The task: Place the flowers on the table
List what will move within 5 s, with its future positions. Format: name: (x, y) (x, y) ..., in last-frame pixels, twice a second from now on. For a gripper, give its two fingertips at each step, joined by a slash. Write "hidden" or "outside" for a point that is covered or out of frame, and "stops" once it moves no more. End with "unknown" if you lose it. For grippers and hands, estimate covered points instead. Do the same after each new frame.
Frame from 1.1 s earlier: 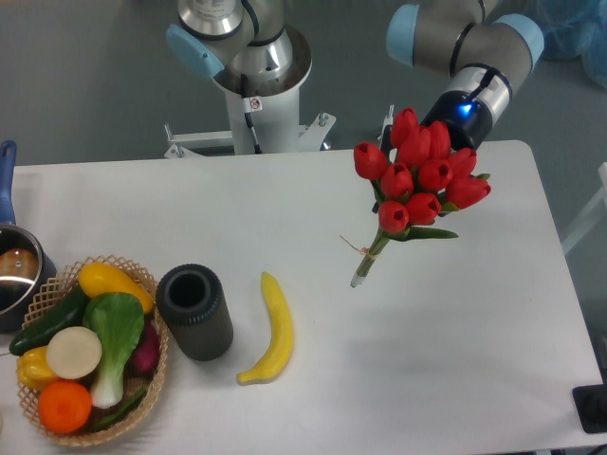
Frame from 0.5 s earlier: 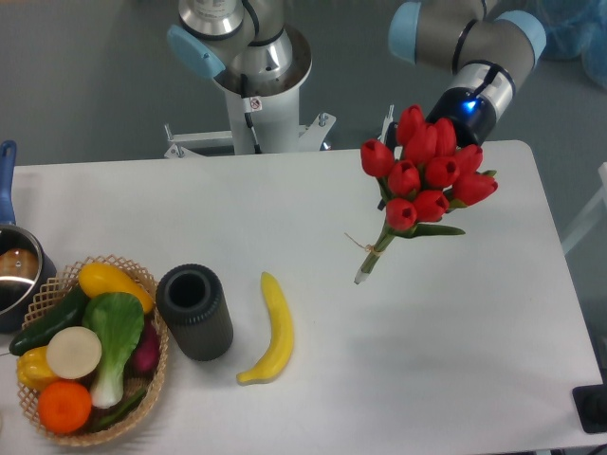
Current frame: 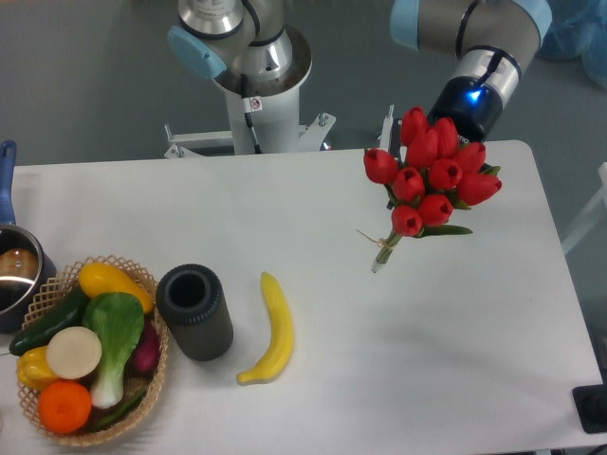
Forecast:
red tulip bouquet: (426, 183) (431, 214) (436, 235) (390, 286) (367, 322) (360, 353) (356, 366) (360, 369) (374, 374) (378, 377) (378, 377)
gripper: (421, 218)/(391, 202) (435, 239)/(405, 227) (454, 232)/(424, 225) (415, 276)/(390, 266) (391, 310)/(369, 297) (390, 348)/(369, 333) (384, 362)/(364, 347) (381, 360)/(362, 345) (417, 359)/(370, 327) (445, 329)/(391, 300) (490, 275)/(442, 242)

